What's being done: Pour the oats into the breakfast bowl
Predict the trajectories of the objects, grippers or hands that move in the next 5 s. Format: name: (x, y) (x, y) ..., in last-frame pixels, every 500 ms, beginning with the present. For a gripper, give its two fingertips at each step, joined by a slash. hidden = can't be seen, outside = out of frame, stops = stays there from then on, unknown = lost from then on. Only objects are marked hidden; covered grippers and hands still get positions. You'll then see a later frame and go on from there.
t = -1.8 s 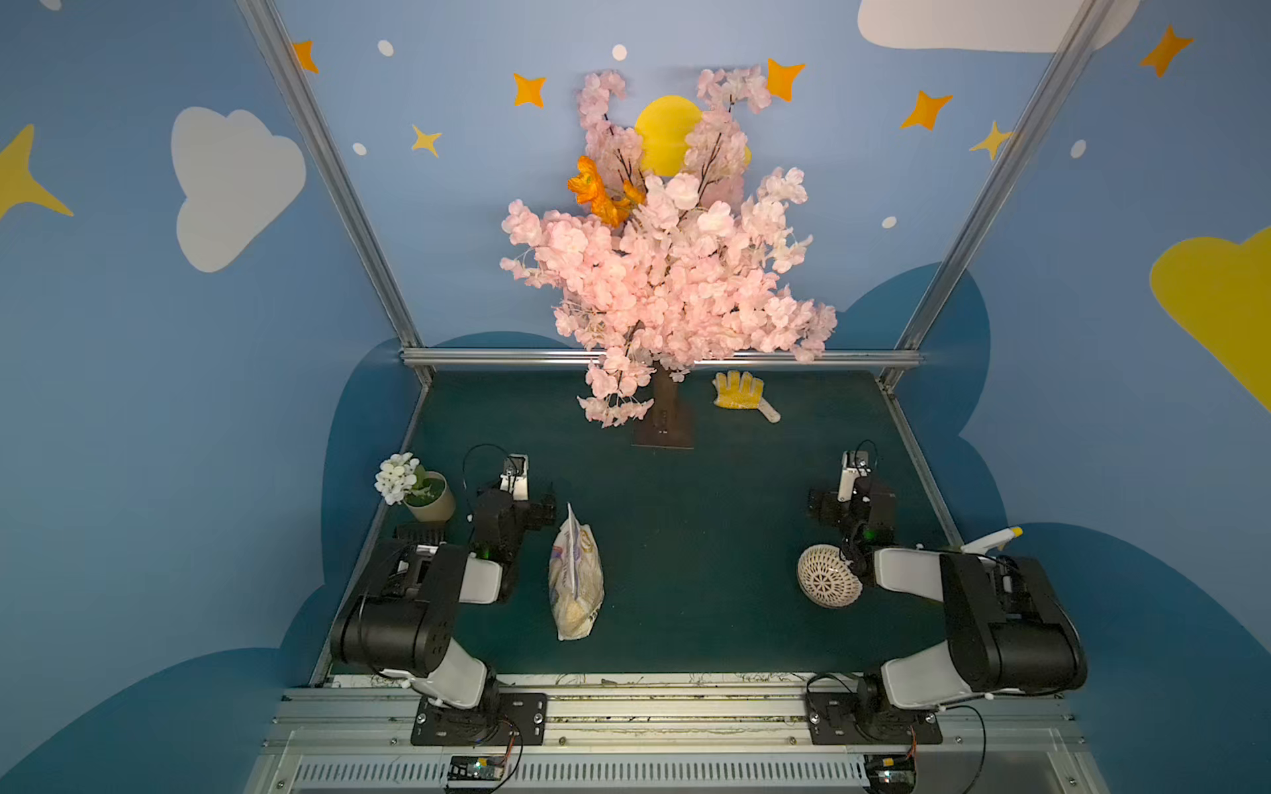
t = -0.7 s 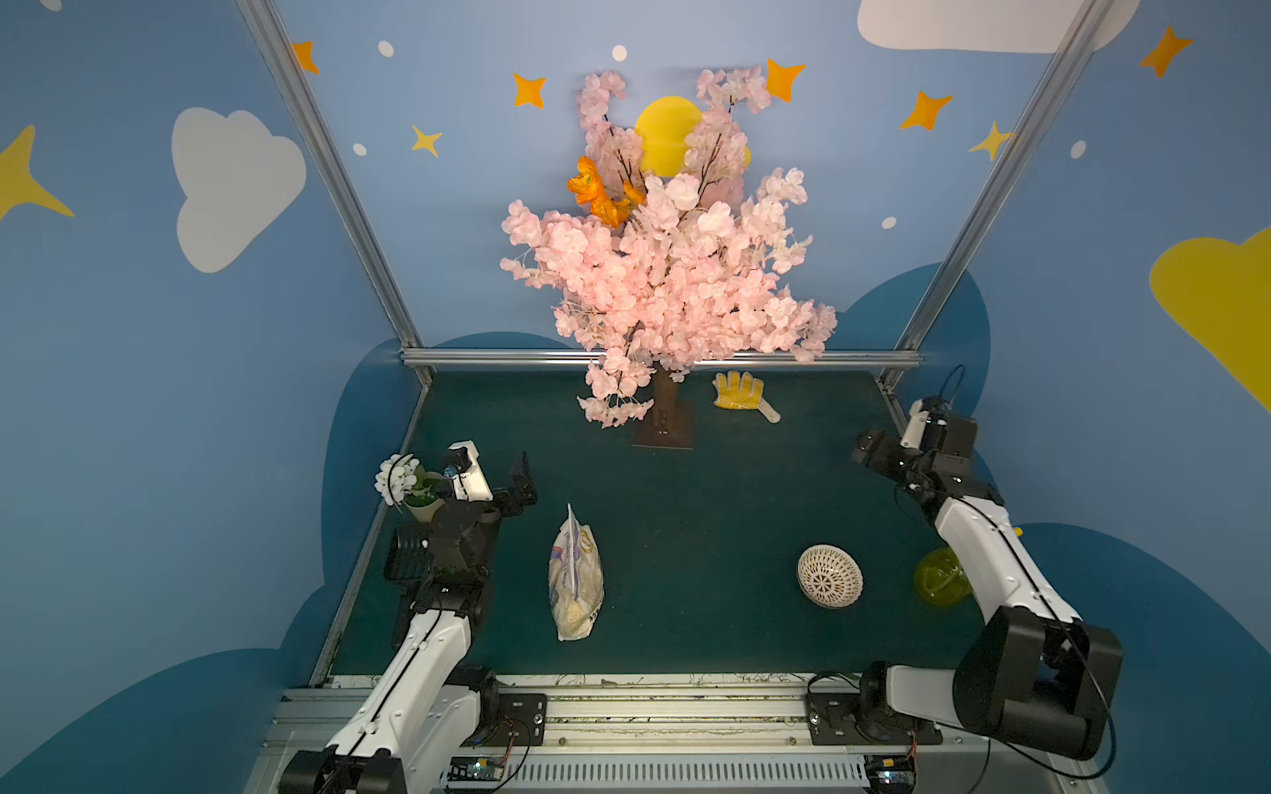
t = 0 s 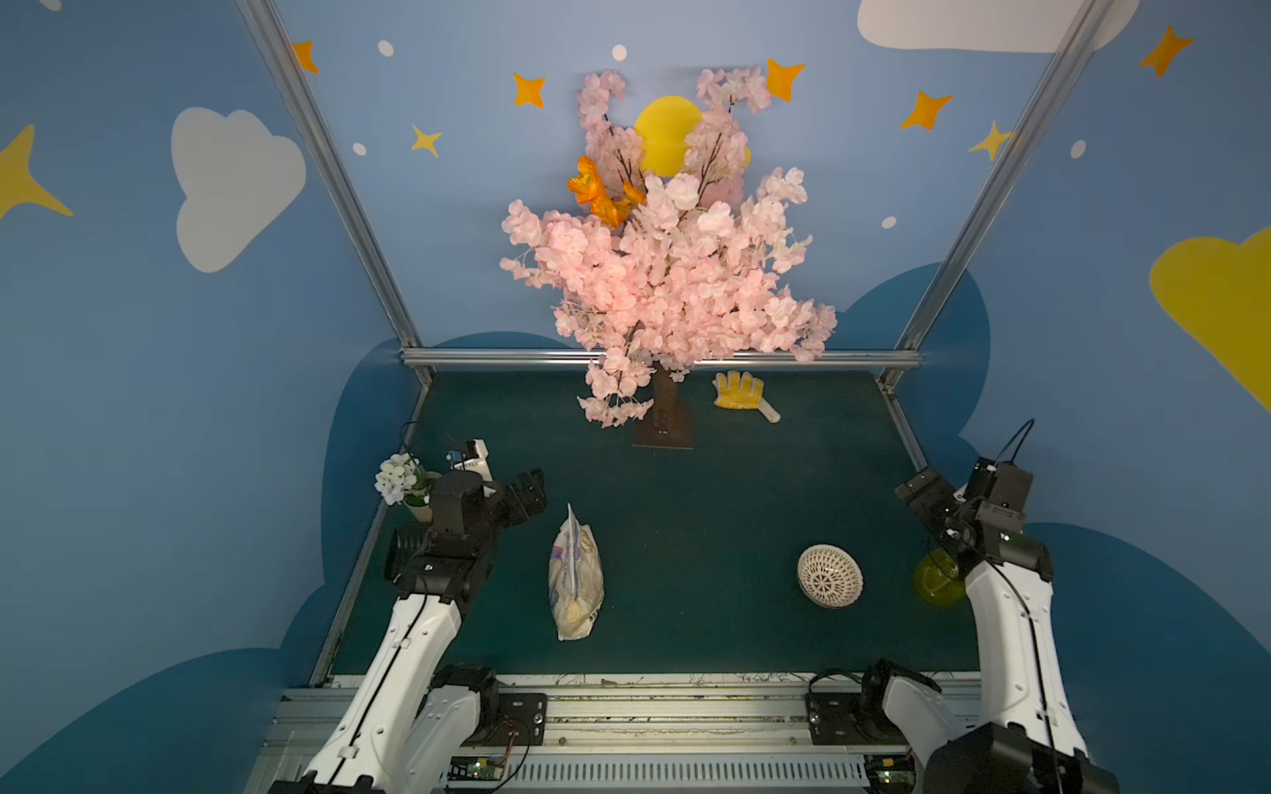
white patterned bowl: (828, 576) (828, 576) (828, 576) (828, 576) (815, 571) (766, 564) (670, 562) (653, 574) stops
robot's left gripper: (494, 486)/(540, 472) (506, 505)/(551, 491) (503, 518)/(548, 502) (509, 526)/(552, 509) (513, 528)/(555, 512) (513, 530)/(556, 515) (505, 532)/(549, 515) (496, 531)/(541, 513) (482, 539)/(528, 519) (470, 550)/(516, 526) (469, 557)/(514, 531)
robot's right gripper: (903, 481)/(940, 522) (822, 531)/(877, 548) (846, 564)/(889, 591) (838, 578)/(862, 594) (842, 585)/(844, 586) (794, 566)/(797, 567) (682, 562)/(685, 562) (665, 576)/(685, 577) (654, 538)/(698, 532) (564, 559)/(604, 539) (566, 556)/(567, 556)

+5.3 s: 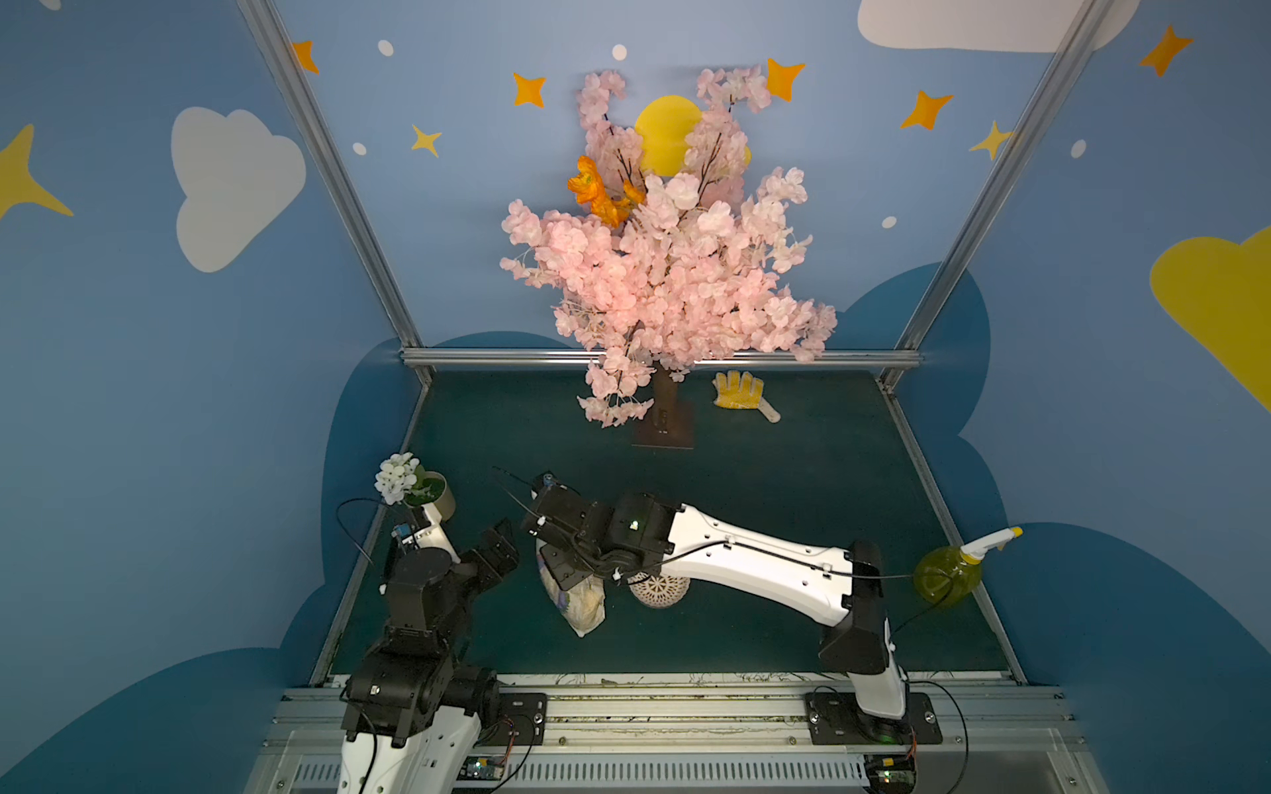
plastic bag of oats: (570, 574) (618, 464) (806, 472) (773, 535) (748, 552) stops
robot's left gripper: (460, 546)/(507, 521) (475, 527)/(522, 509) (547, 509)/(590, 507) (609, 516)/(650, 523) (636, 522)/(675, 528) (668, 535)/(703, 541) (701, 537)/(728, 542) (702, 539)/(729, 543) (702, 539)/(729, 542) (721, 518)/(749, 521) (739, 516)/(760, 517)
robot's right gripper: (562, 554)/(563, 553) (653, 437)/(654, 437) (802, 449)/(803, 449) (783, 522)/(783, 522) (752, 527)/(752, 527) (776, 516)/(792, 519) (758, 519)/(761, 520) (757, 523)/(759, 524) stops

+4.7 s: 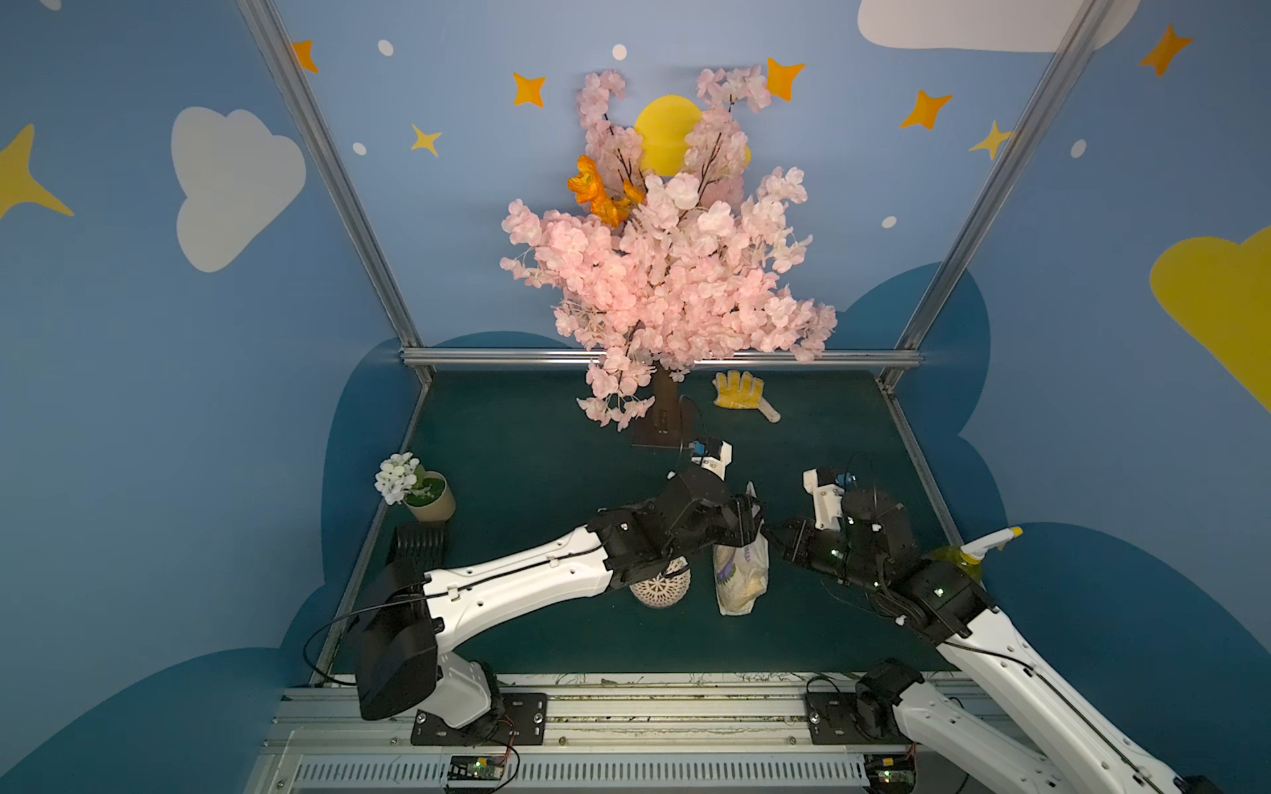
plastic bag of oats: (741, 556) (741, 556) (744, 554) (752, 554) (758, 555) (757, 538) (752, 522) (744, 520) (743, 520) (743, 520) (735, 512)
robot's left gripper: (738, 504)/(764, 506) (740, 516)/(758, 517) (756, 512)/(756, 512) (742, 511)/(742, 511) (737, 508)/(766, 514) (752, 509)/(753, 509) (739, 485)/(739, 485) stops
robot's right gripper: (761, 531)/(761, 531) (760, 530)/(760, 530) (761, 531)/(761, 531) (785, 521)/(785, 521) (784, 530)/(784, 530) (795, 517)/(796, 517) (784, 484)/(785, 484) (760, 506)/(804, 504) (745, 594)/(788, 582) (731, 576)/(776, 563) (717, 553)/(758, 538)

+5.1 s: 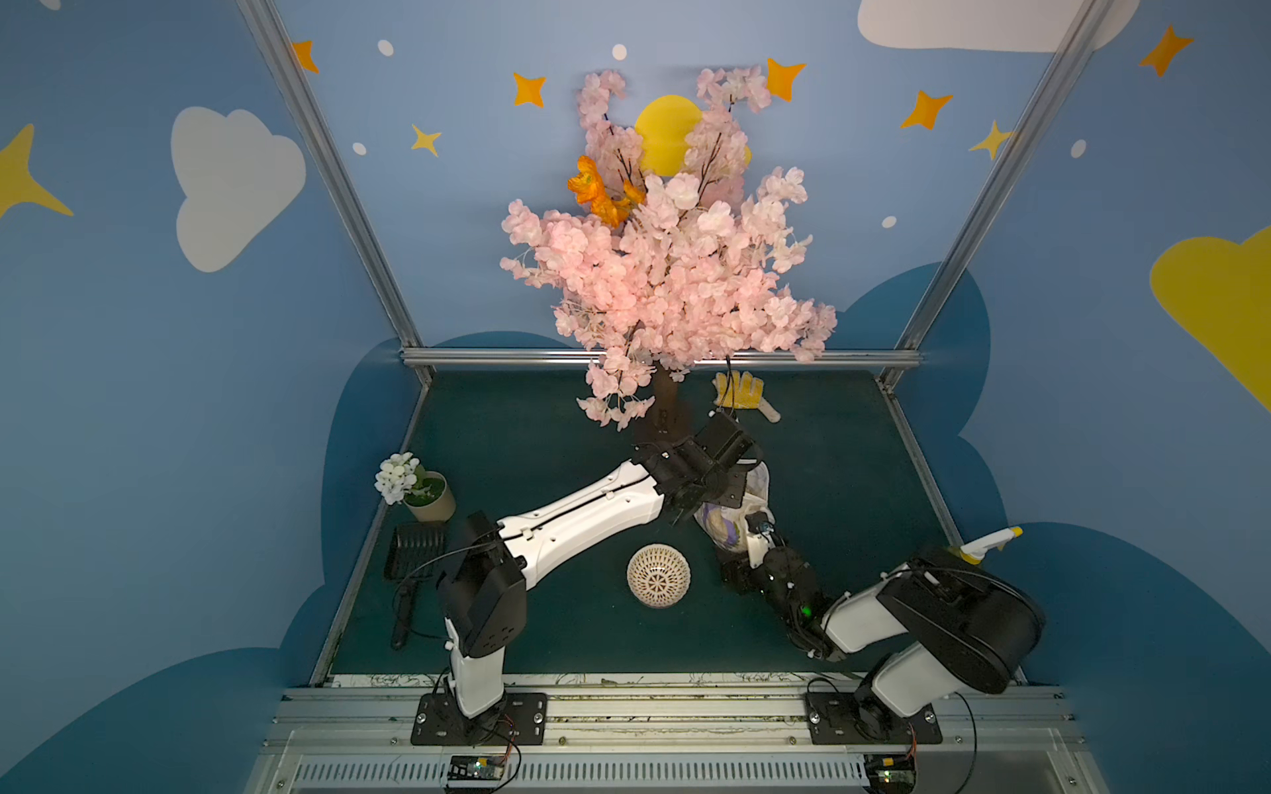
plastic bag of oats: (733, 510) (717, 510) (723, 510) (726, 512) (723, 516) (727, 533) (733, 562) (731, 558) (729, 552) stops
robot's left gripper: (728, 481)/(729, 481) (714, 480)/(714, 480) (693, 462)/(707, 465) (664, 461)/(690, 467) (621, 476)/(649, 482) (628, 513)/(654, 516) (629, 534)/(657, 532) (641, 543)/(667, 537) (648, 544)/(674, 538) (653, 556)/(679, 550) (648, 563)/(674, 557)
robot's right gripper: (713, 551)/(753, 536) (712, 541)/(718, 538) (723, 528)/(734, 522) (739, 545)/(749, 536) (750, 541)/(758, 529) (779, 560)/(783, 547) (784, 575)/(786, 561) (785, 567)/(784, 554) (777, 555)/(776, 542) (774, 548)/(771, 536) (768, 543)/(764, 532)

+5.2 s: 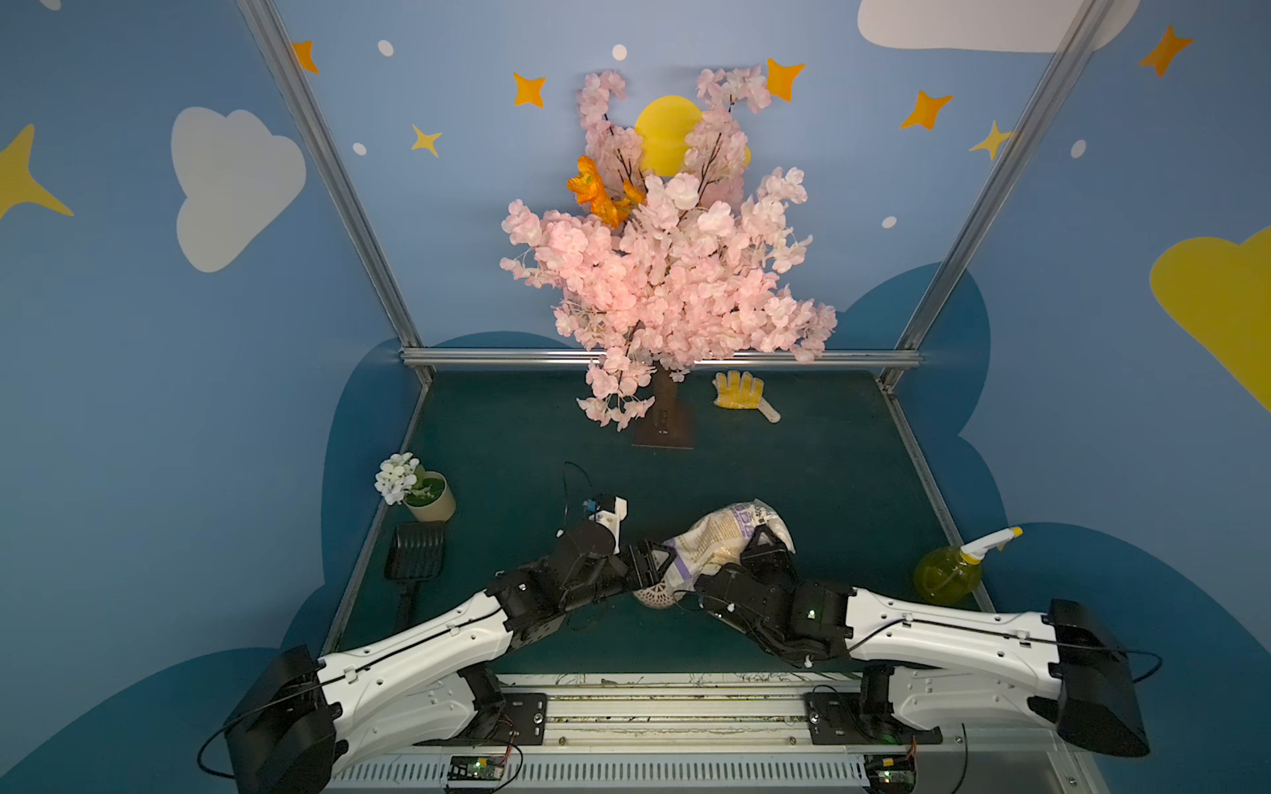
robot's right gripper: (767, 542)/(763, 531) (764, 538)/(759, 527) (762, 536)/(757, 526) (760, 534)/(754, 525) (756, 534)/(749, 525) (753, 531)/(746, 523) (757, 530)/(751, 522) (758, 527)/(751, 519) stops

